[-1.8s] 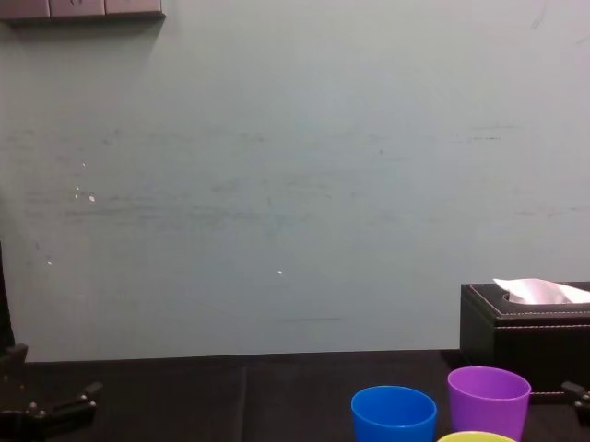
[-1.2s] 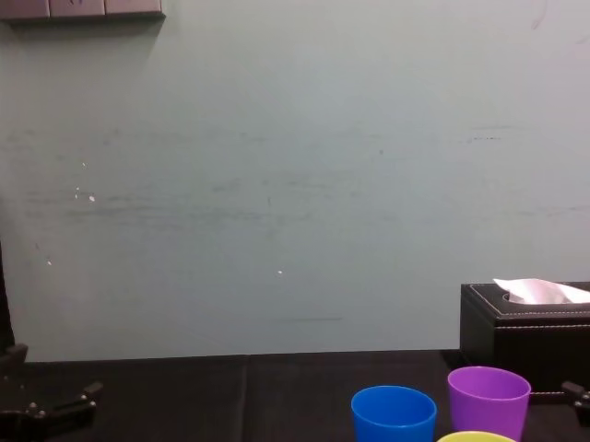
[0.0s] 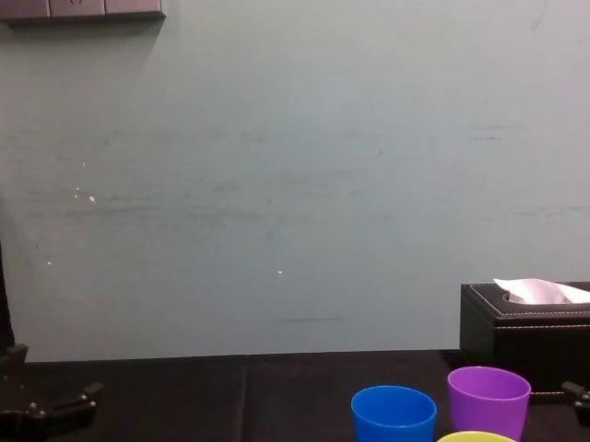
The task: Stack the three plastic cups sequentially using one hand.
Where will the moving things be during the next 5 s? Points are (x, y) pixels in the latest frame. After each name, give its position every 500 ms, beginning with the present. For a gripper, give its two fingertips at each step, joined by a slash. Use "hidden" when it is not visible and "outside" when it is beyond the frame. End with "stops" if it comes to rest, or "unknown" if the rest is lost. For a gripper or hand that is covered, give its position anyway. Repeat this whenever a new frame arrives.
right gripper: (565, 390)/(588, 368) (569, 388)/(588, 367) (574, 386)/(588, 366) (582, 389)/(588, 368) outside outside outside outside outside outside outside

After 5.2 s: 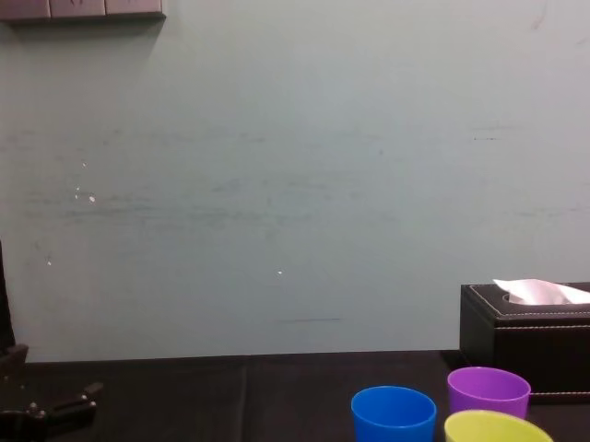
yellow plastic cup: (495, 433) (495, 377) (445, 323) (411, 329) (402, 341) (400, 359) (398, 378) (397, 391) (394, 420) stops
right gripper: outside (445, 376)/(510, 349) (397, 331)/(460, 306) (365, 337)/(427, 311) (358, 348)/(419, 322) (356, 369)/(416, 343) (355, 391)/(414, 361) (352, 394)/(416, 360) (350, 395)/(413, 357) (408, 377)/(467, 339) (475, 405)/(537, 365)

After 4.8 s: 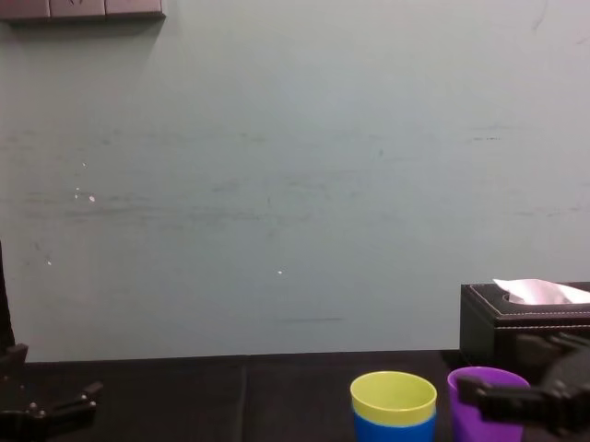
purple plastic cup: (488, 412) (488, 412) (488, 412) (488, 412) (488, 411) (488, 411) (485, 393) (476, 349) (466, 304) (433, 296) (407, 315)
right gripper: (459, 389)/(520, 347) (498, 429)/(561, 391) (490, 440)/(554, 409) (465, 440)/(527, 409) (456, 438)/(513, 405) (452, 436)/(508, 406) (446, 414)/(502, 386) (437, 363)/(493, 337) (428, 312)/(485, 288) (393, 303)/(451, 278) (368, 323)/(427, 296)

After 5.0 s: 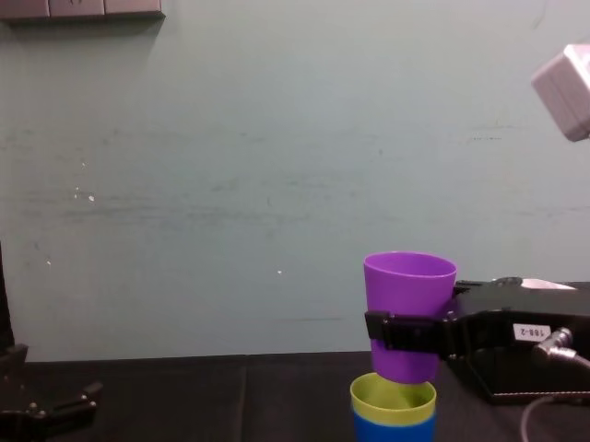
purple plastic cup: (407, 315) (394, 333) (389, 351) (390, 372) (391, 391) (393, 408) stops
right gripper: (368, 323)/(427, 296) (355, 342)/(413, 314) (351, 362)/(407, 332) (351, 371)/(409, 339) (361, 357)/(426, 326) (382, 333)/(450, 305) (457, 325)/(536, 310) (486, 383)/(568, 366) stops

